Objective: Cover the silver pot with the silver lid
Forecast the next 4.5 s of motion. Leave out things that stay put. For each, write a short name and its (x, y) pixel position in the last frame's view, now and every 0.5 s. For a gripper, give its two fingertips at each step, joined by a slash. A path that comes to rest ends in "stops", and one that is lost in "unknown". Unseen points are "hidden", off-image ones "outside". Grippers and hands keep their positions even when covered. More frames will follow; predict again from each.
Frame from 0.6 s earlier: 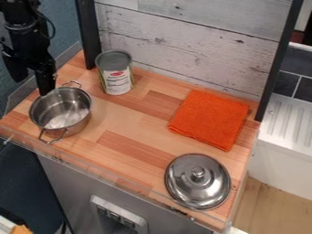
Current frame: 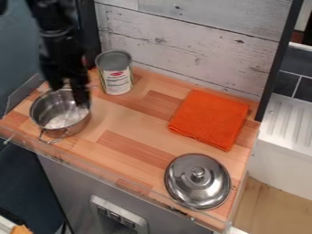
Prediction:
silver lid: (197, 181) (197, 181) (197, 181) (197, 181) (196, 181) (193, 179) (151, 140) (104, 105) (62, 107) (56, 108)
black robot gripper: (55, 90)/(83, 106) (104, 120)/(132, 142) (153, 150)/(181, 178) (176, 166)/(200, 190) (183, 172)/(198, 187) (185, 175)/(195, 182) (144, 137)/(153, 142) (97, 102)/(107, 105) (57, 104)/(67, 107) (49, 106)/(59, 109)

